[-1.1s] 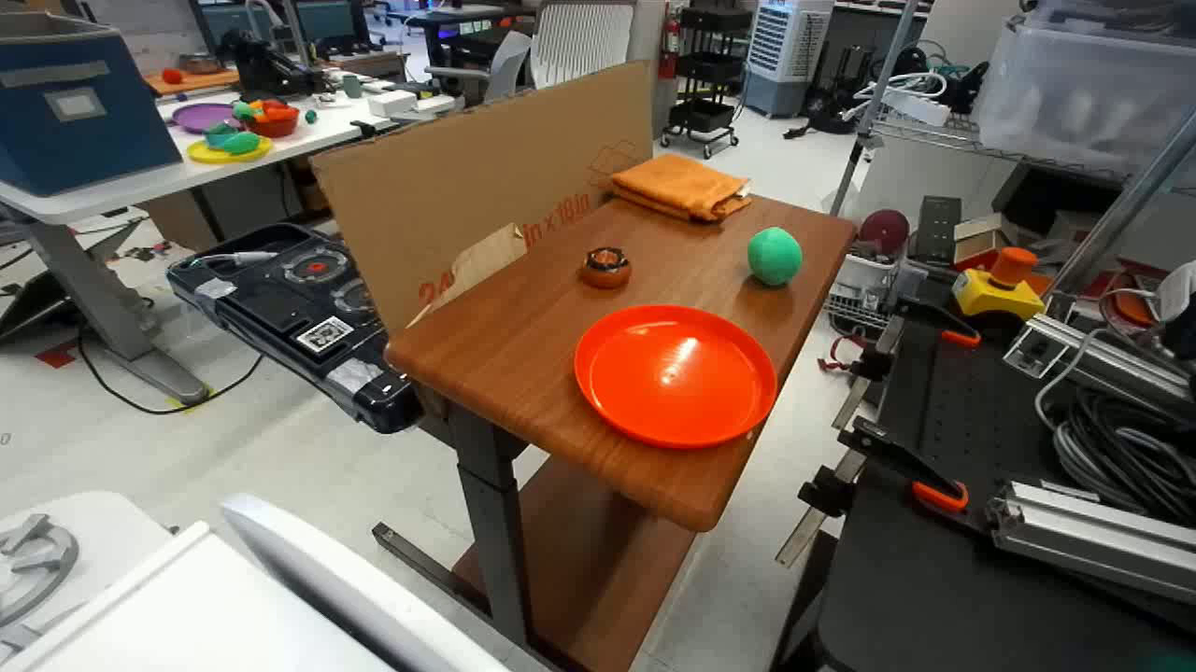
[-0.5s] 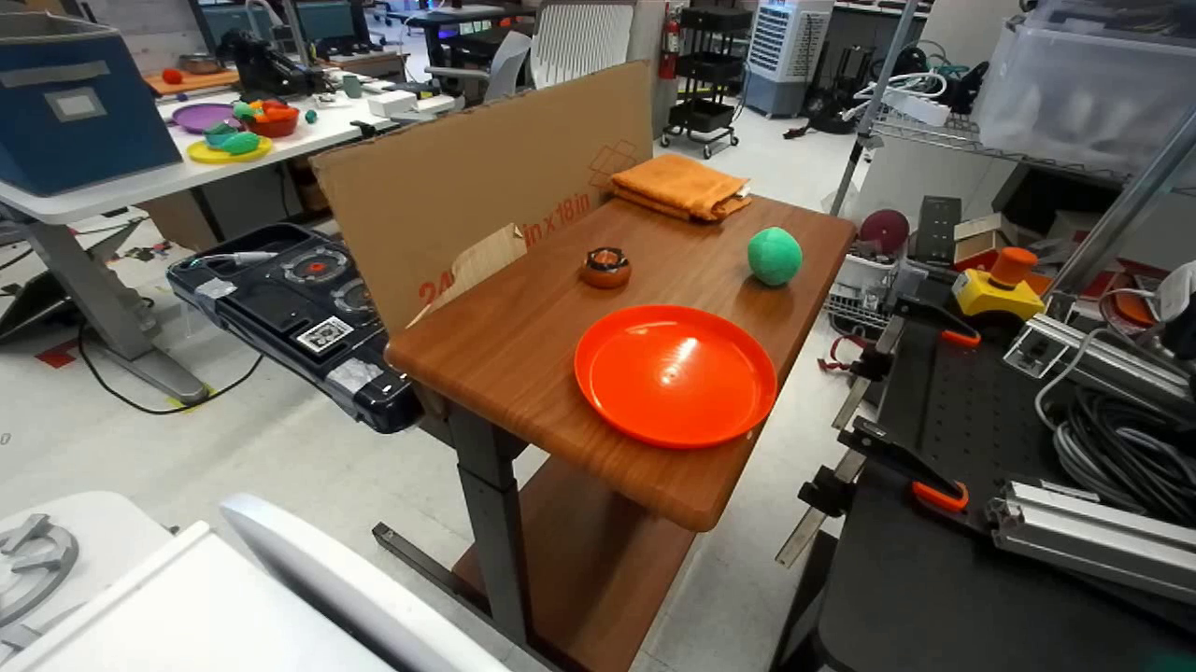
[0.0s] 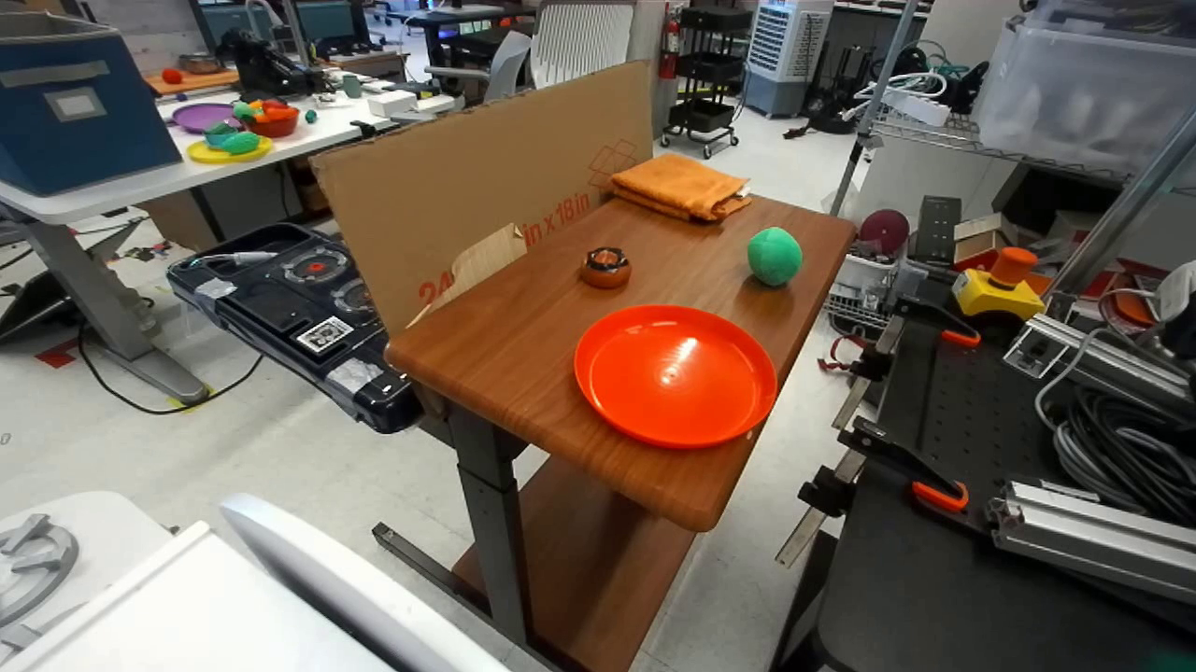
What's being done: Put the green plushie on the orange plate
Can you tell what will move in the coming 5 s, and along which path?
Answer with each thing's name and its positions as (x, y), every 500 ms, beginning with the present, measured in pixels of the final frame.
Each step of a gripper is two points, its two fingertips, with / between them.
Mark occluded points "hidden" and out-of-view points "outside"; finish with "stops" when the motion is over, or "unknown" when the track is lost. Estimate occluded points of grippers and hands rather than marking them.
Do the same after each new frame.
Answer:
green plush ball: (774, 256) (774, 256) (774, 256) (774, 256) (771, 256) (766, 256) (758, 255) (745, 273) (746, 306) (739, 318) (733, 331)
gripper: outside (936, 12)/(915, 29) (851, 133)/(829, 168) (804, 187)/(781, 225) (793, 225)/(771, 264) (786, 257)/(776, 280) (768, 258)/(764, 275) (749, 271)/(745, 290) (757, 318)/(755, 336) (743, 331)/(743, 349) (743, 312)/(745, 362)

